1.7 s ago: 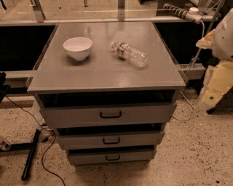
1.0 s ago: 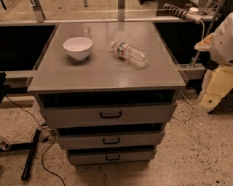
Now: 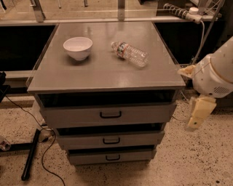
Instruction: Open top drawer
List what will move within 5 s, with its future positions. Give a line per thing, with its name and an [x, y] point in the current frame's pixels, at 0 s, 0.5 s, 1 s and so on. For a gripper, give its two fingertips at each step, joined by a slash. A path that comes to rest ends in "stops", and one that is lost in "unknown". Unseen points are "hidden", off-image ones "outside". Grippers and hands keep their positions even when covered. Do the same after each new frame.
robot gripper with tan fingers: [178, 72]/[189, 130] [175, 76]/[187, 133] [173, 80]/[185, 137] [168, 87]/[179, 141] [165, 91]/[173, 141] [162, 94]/[170, 142] [157, 96]/[164, 142] [152, 97]/[158, 140] [149, 96]/[154, 136] [149, 97]/[153, 134] [148, 100]/[151, 128]

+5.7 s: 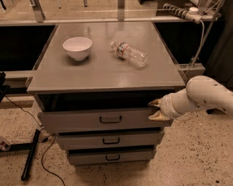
grey top drawer with black handle: [109, 114] [109, 116] [110, 115] [109, 115] [109, 116] [110, 115] [111, 117] [110, 119] stops
robot gripper with tan fingers: [148, 104]/[149, 118] [149, 106]/[149, 119] [149, 106]/[149, 117] [149, 106]/[150, 120] [150, 106]/[152, 128] [156, 104]/[156, 135] [158, 108]/[157, 129] [157, 114]/[158, 124] [158, 116]/[158, 126] [158, 116]/[158, 126] [156, 114]/[158, 130]

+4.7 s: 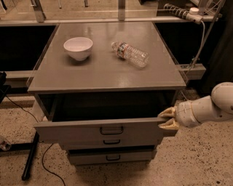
grey top drawer with black handle: [110, 120] [110, 119] [110, 119] [110, 119] [110, 122] [111, 124] [110, 125] [111, 125] [111, 125] [110, 128] [111, 132]
robot gripper with tan fingers: [158, 116]/[158, 126] [156, 113]/[158, 132] [155, 108]/[158, 139] [155, 108]/[158, 141] [153, 120]/[155, 133] [158, 124]/[160, 136] [159, 126]/[161, 138] [159, 126]/[161, 138] [159, 126]/[162, 138] [161, 130]/[162, 149] [161, 140]/[164, 154]

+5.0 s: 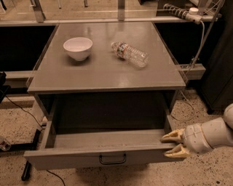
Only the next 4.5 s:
grey top drawer with black handle: [111, 132] [111, 136] [111, 138] [112, 138] [112, 138] [112, 142] [112, 145] [112, 146] stops
robot gripper with tan fingers: [161, 140]/[164, 154] [163, 145]/[166, 160] [165, 150]/[169, 165] [166, 151]/[170, 166] [166, 151]/[170, 166] [171, 156]/[177, 180] [175, 165]/[182, 182] [177, 166]/[183, 184] [178, 168]/[184, 185] [179, 169]/[185, 185]

